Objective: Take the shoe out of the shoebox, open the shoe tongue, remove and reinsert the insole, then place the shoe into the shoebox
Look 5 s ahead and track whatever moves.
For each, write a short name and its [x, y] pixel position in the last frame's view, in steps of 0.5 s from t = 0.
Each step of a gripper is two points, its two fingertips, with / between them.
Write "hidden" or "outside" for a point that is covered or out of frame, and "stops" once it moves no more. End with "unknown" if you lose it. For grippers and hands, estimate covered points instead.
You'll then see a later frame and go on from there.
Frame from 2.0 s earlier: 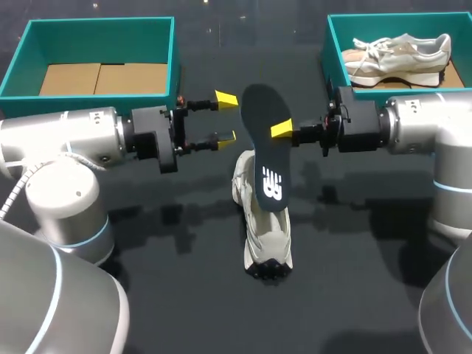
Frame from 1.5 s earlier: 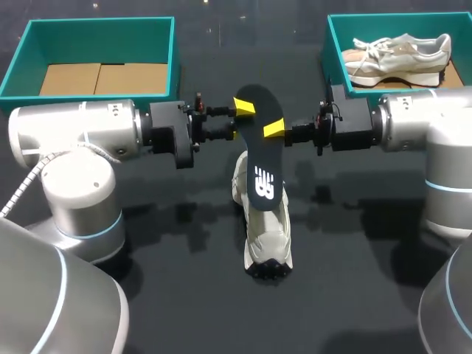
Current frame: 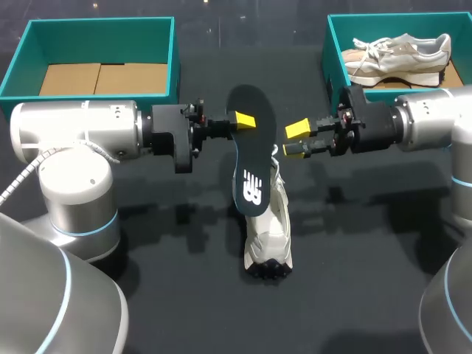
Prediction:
black insole: [252, 148] [243, 156] [239, 164] [230, 170] [229, 183] [229, 187] [230, 190] [232, 205] [238, 213] [245, 212] [253, 211]
robot's left gripper: [254, 125]/[254, 127] [247, 134]/[247, 136] [244, 137]/[243, 139] [237, 144]/[237, 147] [248, 162]/[248, 165] [244, 170]/[245, 173] [244, 172]/[244, 175] [250, 203]/[250, 206] [246, 206]/[246, 209] [256, 207]/[256, 210] [263, 214]/[263, 217]
robot's right gripper: [286, 134]/[283, 148] [299, 138]/[295, 151] [302, 146]/[302, 151] [313, 175]/[306, 162] [317, 179]/[308, 160] [326, 193]/[317, 168] [327, 198]/[318, 172] [311, 235]/[301, 201] [309, 239]/[300, 204] stops

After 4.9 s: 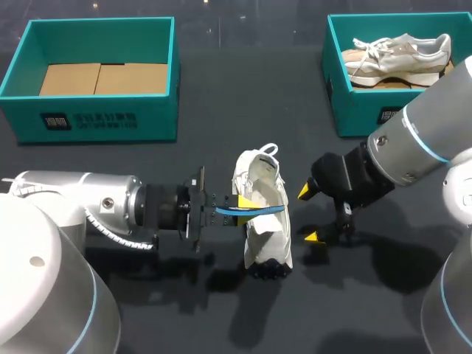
black insole: [251, 211] [258, 210] [262, 214] [267, 219] [269, 220] [267, 216] stops
robot's left gripper: [260, 211]/[260, 214] [267, 213]/[267, 216] [270, 214]/[270, 217] [276, 219]/[276, 222] [278, 222]/[278, 225] [275, 218]/[275, 220] [270, 217]/[270, 219] [267, 215]/[267, 218] [271, 211]/[271, 221] [275, 209]/[275, 219] [281, 214]/[281, 217]
robot's right gripper: [308, 241]/[302, 203] [303, 242]/[298, 205] [299, 241]/[295, 204] stops

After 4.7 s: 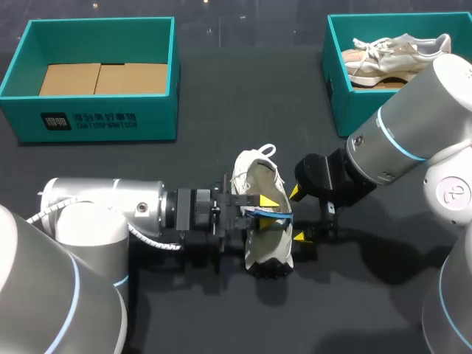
black insole: [268, 215] [268, 213] [267, 207] [268, 209] [268, 208] stops
robot's left gripper: [279, 209]/[279, 219] [280, 214]/[280, 217] [275, 210]/[275, 213] [276, 207]/[276, 216] [279, 208]/[279, 220] [277, 216]/[277, 218] [277, 210]/[278, 217] [284, 216]/[284, 221] [275, 217]/[275, 219] [281, 206]/[282, 221] [278, 221]/[278, 223]

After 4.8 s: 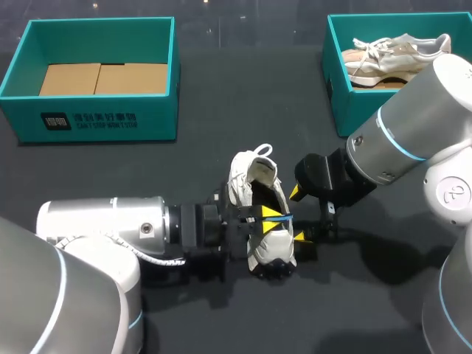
robot's left gripper: [280, 218]/[280, 221] [275, 219]/[275, 221] [279, 214]/[279, 228] [275, 223]/[275, 226] [278, 214]/[276, 228] [266, 214]/[263, 228] [246, 203]/[241, 217] [212, 198]/[212, 198] [208, 193]/[208, 193] [221, 191]/[221, 191] [248, 195]/[248, 195]
robot's right gripper: [298, 240]/[293, 204] [298, 240]/[293, 204] [298, 240]/[293, 204] [298, 240]/[293, 204] [298, 240]/[293, 204] [312, 236]/[312, 201] [344, 235]/[342, 200] [346, 235]/[344, 200] [359, 235]/[358, 201] [371, 238]/[370, 202] [371, 238]/[370, 202]

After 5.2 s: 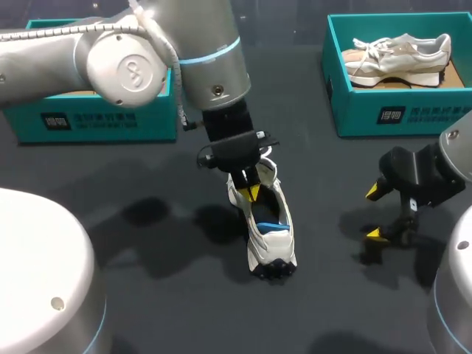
robot's left gripper: [251, 198]/[251, 198] [265, 217]/[265, 217] [268, 232]/[268, 232] [273, 230]/[273, 230] [269, 240]/[269, 240] [270, 241]/[270, 241] [277, 231]/[277, 231] [269, 243]/[269, 243] [269, 243]/[269, 243] [278, 234]/[278, 234] [271, 250]/[271, 250]

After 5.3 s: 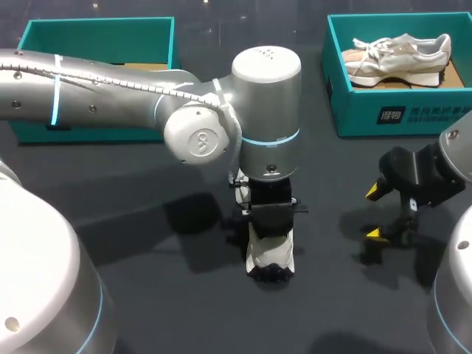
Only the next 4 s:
robot's left gripper: [270, 250]/[270, 250] [265, 232]/[265, 232] [263, 240]/[263, 240] [271, 228]/[271, 228] [271, 214]/[271, 214] [273, 213]/[261, 216] [286, 208]/[259, 214] [283, 203]/[258, 208] [284, 204]/[256, 208]

